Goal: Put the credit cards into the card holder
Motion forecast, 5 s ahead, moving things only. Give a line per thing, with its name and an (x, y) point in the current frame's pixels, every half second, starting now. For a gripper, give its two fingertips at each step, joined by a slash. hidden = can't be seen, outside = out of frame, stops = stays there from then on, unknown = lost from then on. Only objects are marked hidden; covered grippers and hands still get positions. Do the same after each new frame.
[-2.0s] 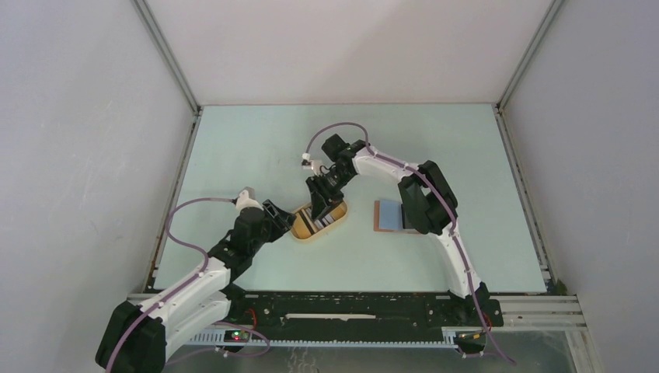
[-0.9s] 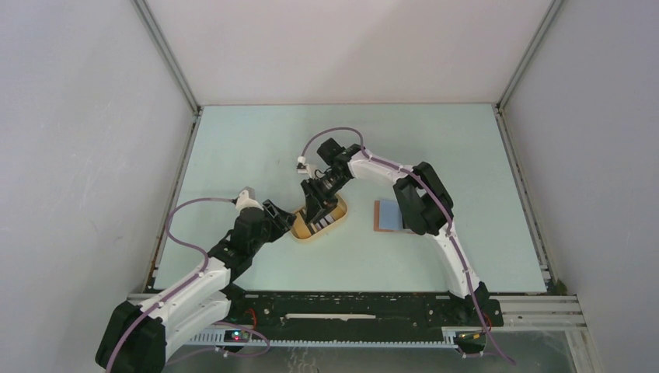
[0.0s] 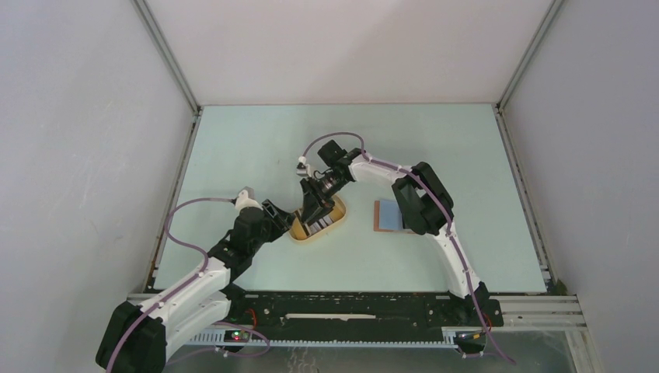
orange credit card with black stripe: (305, 221) (304, 221) (304, 221) (304, 221) (304, 221) (305, 221) (305, 220) (310, 217) (318, 211) (327, 204) (334, 201)
robot's left gripper: (283, 222)/(292, 215) (283, 222)/(292, 215) (282, 221)/(292, 214) (282, 221)/(292, 214) (282, 221)/(292, 214) (282, 221)/(292, 214) (282, 221)/(292, 214) (282, 219)/(292, 213) (281, 217)/(291, 210) (290, 204)/(302, 197) (311, 202)/(320, 200)
robot's right gripper: (302, 223)/(307, 225) (299, 229)/(307, 230) (296, 234)/(303, 234) (300, 228)/(307, 228) (304, 224)/(310, 225) (308, 222)/(311, 223) (312, 221)/(312, 221) (318, 217)/(318, 217) (325, 213)/(325, 213) (335, 207)/(335, 207) (343, 203)/(343, 203)

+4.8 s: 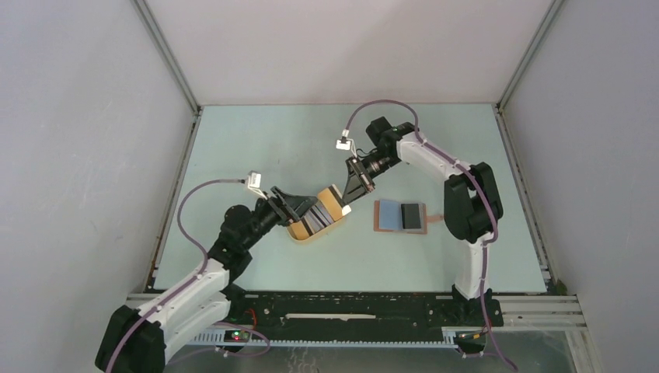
orange credit card with black stripe: (333, 201) (337, 200) (352, 202) (374, 199) (401, 212) (409, 216) stops
robot's left gripper: (305, 200)/(315, 197) (332, 199)/(336, 199) (352, 197)/(352, 197) (357, 190)/(362, 190) (367, 195)/(373, 195) (381, 213)/(386, 213) (378, 223)/(382, 223) stops
robot's right gripper: (341, 204)/(341, 204) (345, 202)/(345, 202) (356, 202)/(355, 200) (372, 195)/(372, 195) (405, 209)/(405, 209) (412, 217)/(412, 217) (411, 218)/(411, 218) (410, 217)/(410, 217) (408, 215)/(408, 215) stops

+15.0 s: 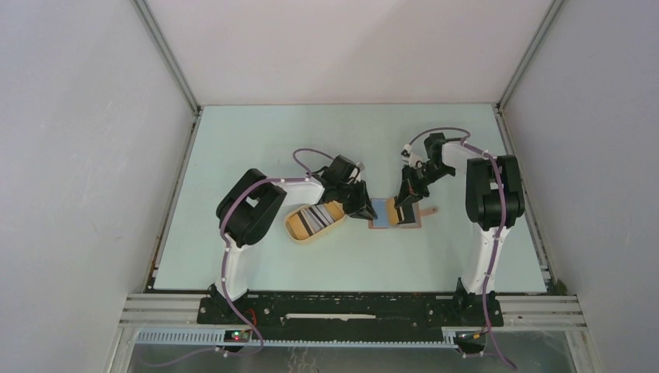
robot's left gripper: (373, 217)/(375, 216) (371, 215)/(373, 214) (372, 210)/(375, 210) (391, 201)/(394, 199) (404, 210)/(407, 208) (405, 216)/(408, 214) (403, 215)/(406, 214) (400, 218)/(403, 216) (396, 218)/(399, 216) (394, 206)/(398, 204) (364, 208)/(368, 206)

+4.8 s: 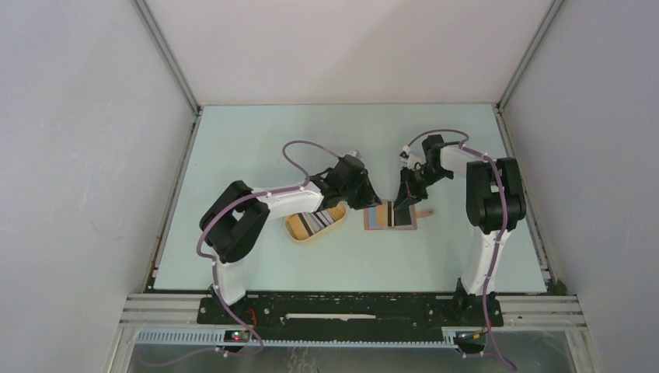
robot's left gripper: (376, 203)/(379, 202) (363, 211)/(368, 209) (364, 216)/(369, 214) (368, 206)/(372, 204) (368, 201)/(373, 199) (368, 197)/(373, 196) (372, 204)/(376, 202) (373, 205)/(377, 204) (371, 209)/(376, 207) (368, 214)/(373, 212) (368, 216)/(373, 214)

